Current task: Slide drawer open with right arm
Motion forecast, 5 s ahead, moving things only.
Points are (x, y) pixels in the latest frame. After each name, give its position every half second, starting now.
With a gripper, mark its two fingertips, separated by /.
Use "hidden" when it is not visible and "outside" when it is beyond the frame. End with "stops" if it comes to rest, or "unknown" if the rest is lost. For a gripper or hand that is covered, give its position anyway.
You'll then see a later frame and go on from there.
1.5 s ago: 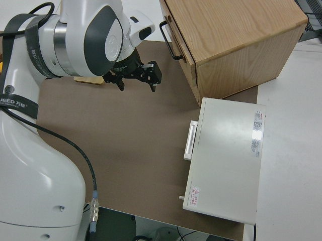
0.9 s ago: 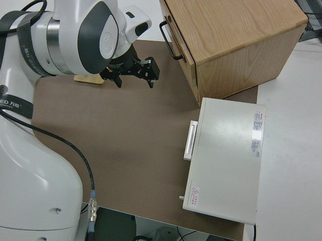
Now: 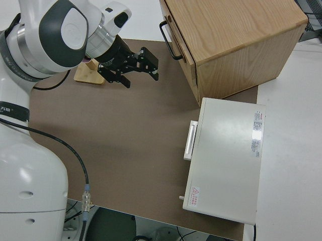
wooden drawer with black handle: (210, 33) (210, 33) (210, 33) (210, 33) (210, 33) (210, 33) (209, 33) (207, 34) (205, 35) (196, 38) (184, 43)
robot's right gripper: (157, 79)/(131, 86) (153, 61)/(133, 76) (154, 40)/(140, 60) (154, 30)/(146, 51) (155, 29)/(152, 50) (162, 35)/(163, 53) (164, 28)/(168, 46) (172, 34)/(174, 41) (171, 37)/(172, 41) (159, 42)/(160, 46) (143, 48)/(145, 52)

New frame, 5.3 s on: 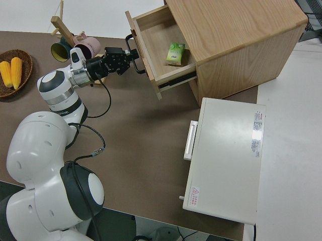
wooden drawer with black handle: (177, 46) (165, 51) (154, 55) (146, 58) stops
small green carton: (176, 54) (164, 59) (152, 64) (144, 67) stops
robot's right gripper: (137, 51)/(138, 54) (121, 58)/(123, 61) (110, 62)/(112, 65) (104, 66)/(105, 69) (103, 66)/(105, 69) (93, 62)/(101, 74) (89, 63)/(98, 78) (86, 68)/(88, 82) (83, 68)/(79, 82) (89, 69)/(76, 80) (103, 69)/(83, 76)

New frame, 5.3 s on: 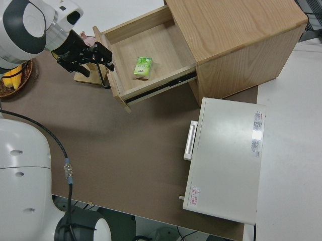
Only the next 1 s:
robot's right gripper: (114, 70)/(91, 75) (141, 68)/(115, 69) (158, 72)/(131, 70)

